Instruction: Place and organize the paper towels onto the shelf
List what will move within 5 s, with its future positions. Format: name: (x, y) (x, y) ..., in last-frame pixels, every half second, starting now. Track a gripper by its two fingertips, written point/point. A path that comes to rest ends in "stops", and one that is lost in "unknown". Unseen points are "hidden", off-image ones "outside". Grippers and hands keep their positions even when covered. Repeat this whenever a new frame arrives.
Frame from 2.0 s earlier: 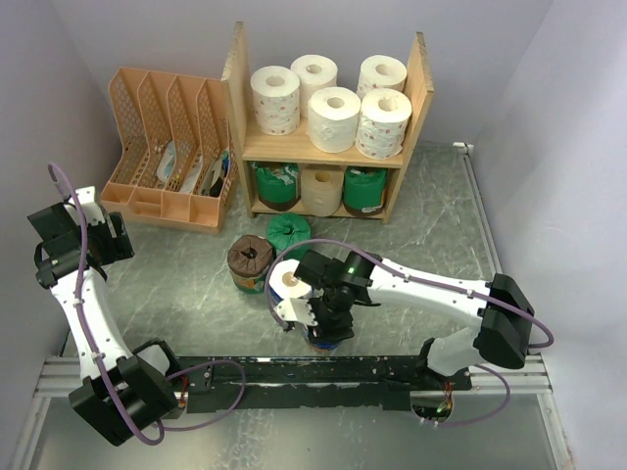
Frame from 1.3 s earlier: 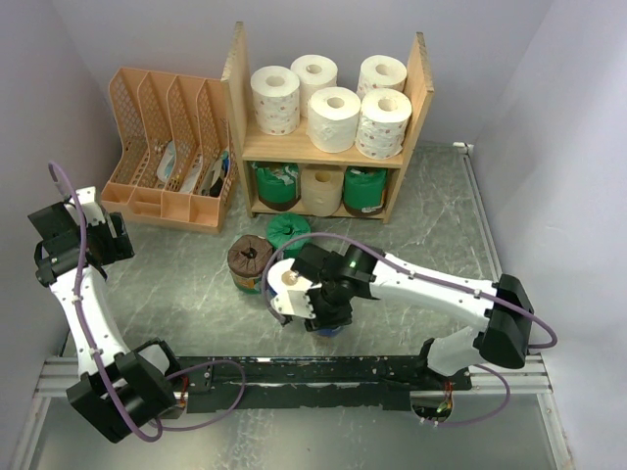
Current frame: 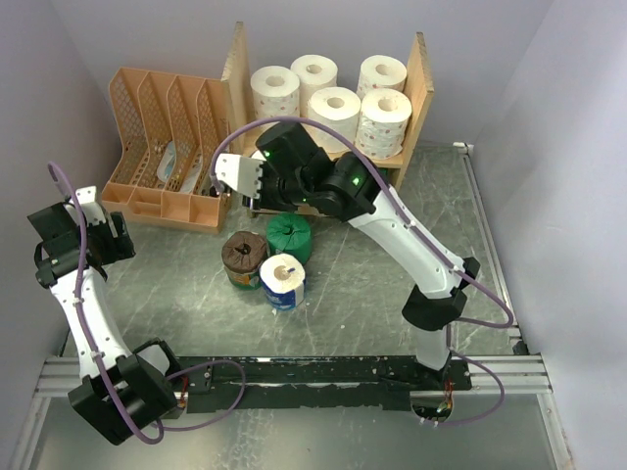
blue-wrapped paper roll: (271, 181) (289, 146) (282, 148) (279, 146) (277, 144) (275, 140) (273, 136) (271, 134) (270, 132) stops
robot's right gripper: (270, 195)/(272, 181) (285, 160)/(290, 147) (276, 160)/(280, 148) (272, 159)/(276, 147) (271, 160)/(275, 146) (270, 150)/(276, 134) (267, 138)/(275, 116) (266, 132)/(274, 108) (266, 143)/(273, 121) (264, 140)/(272, 118) (260, 138)/(269, 116)

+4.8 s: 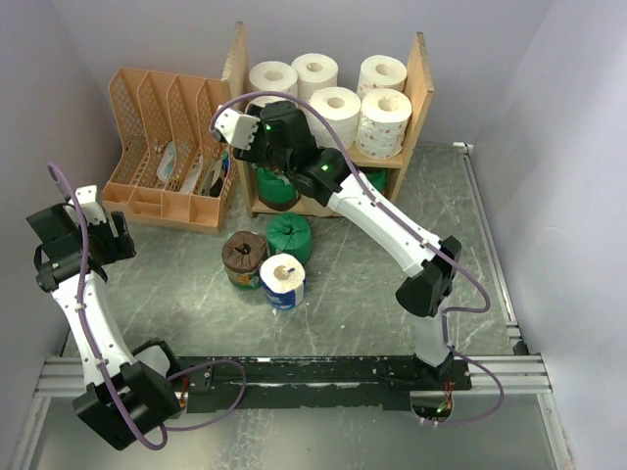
robot's right gripper: (261, 139)/(270, 116) (256, 134)/(264, 112) (259, 141)/(267, 119) (281, 146)/(291, 120) (300, 169)/(315, 130) (374, 184)/(411, 158) (369, 261)/(396, 236) (362, 270)/(384, 242) (370, 268)/(393, 244) (350, 259)/(365, 229) (320, 309)/(315, 270)

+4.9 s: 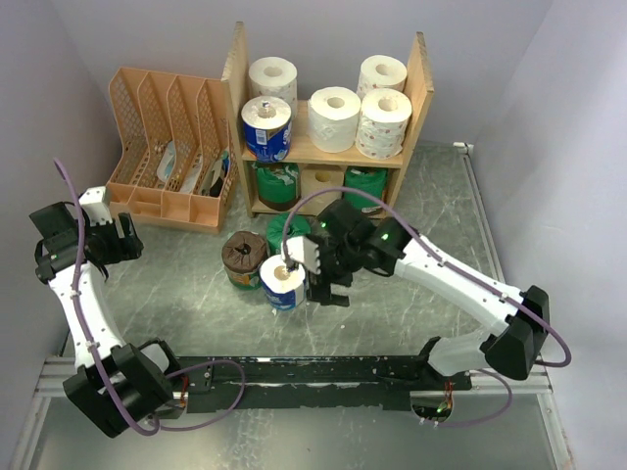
blue and white wrapped paper roll: (282, 281) (282, 281) (282, 281) (282, 281) (282, 281) (282, 281) (282, 281) (286, 278) (288, 260) (337, 233) (365, 221)
robot's right gripper: (322, 304)/(319, 265) (302, 323)/(290, 285) (285, 317)/(276, 282) (283, 306)/(276, 274) (282, 301)/(277, 275) (283, 296)/(279, 279) (283, 294)/(280, 281) (284, 289)/(282, 278) (285, 266)/(284, 254) (337, 237)/(339, 225) (362, 228)/(365, 217)

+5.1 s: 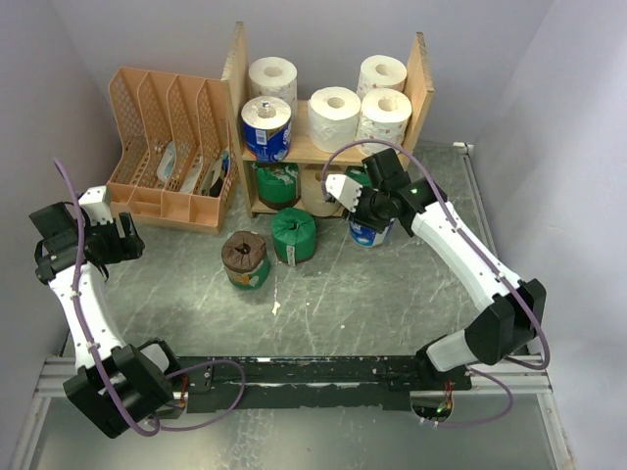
blue and white wrapped paper roll: (370, 218) (370, 213) (366, 204) (368, 197) (368, 192) (367, 198) (367, 199) (367, 199) (367, 199) (368, 193) (369, 189)
green-wrapped paper roll: (364, 187) (364, 182) (364, 174) hidden hidden hidden hidden hidden hidden hidden hidden
robot's right gripper: (366, 223)/(370, 213) (365, 217)/(368, 207) (361, 209)/(364, 199) (365, 199)/(369, 189) (363, 196)/(367, 187) (361, 200)/(368, 184) (363, 195)/(371, 178) (365, 215)/(371, 197) (364, 252)/(369, 234) (358, 233)/(364, 216) (358, 224)/(365, 207)

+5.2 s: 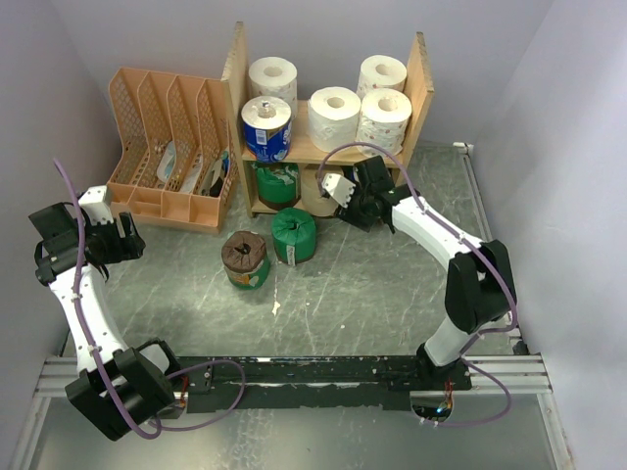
green-wrapped paper roll: (294, 236) (294, 236) (294, 236) (294, 236) (294, 236) (294, 236) (294, 236) (296, 236) (309, 230) (322, 223) (328, 214)
robot's right gripper: (357, 221)/(364, 205) (337, 244)/(341, 222) (306, 230)/(308, 203) (294, 251)/(291, 225) (294, 256)/(290, 226) (294, 259)/(290, 227) (293, 256)/(291, 232) (290, 245)/(290, 242) (302, 232)/(302, 228) (320, 231)/(320, 227) (323, 222)/(324, 218)

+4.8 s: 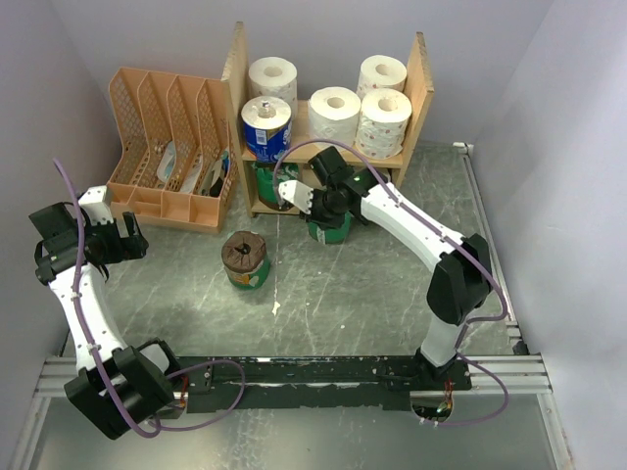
green-wrapped paper roll: (329, 216) (326, 210) (323, 204) (321, 200) (320, 198) (321, 198) (322, 198) (322, 198) (322, 197) (322, 195) (320, 190)
robot's right gripper: (323, 225)/(324, 221) (319, 215)/(320, 211) (318, 210)/(319, 206) (315, 200)/(316, 195) (312, 202)/(315, 185) (316, 205)/(320, 185) (323, 197)/(329, 176) (321, 196)/(328, 173) (325, 250)/(329, 215) (332, 261)/(338, 225) (327, 248)/(336, 215)

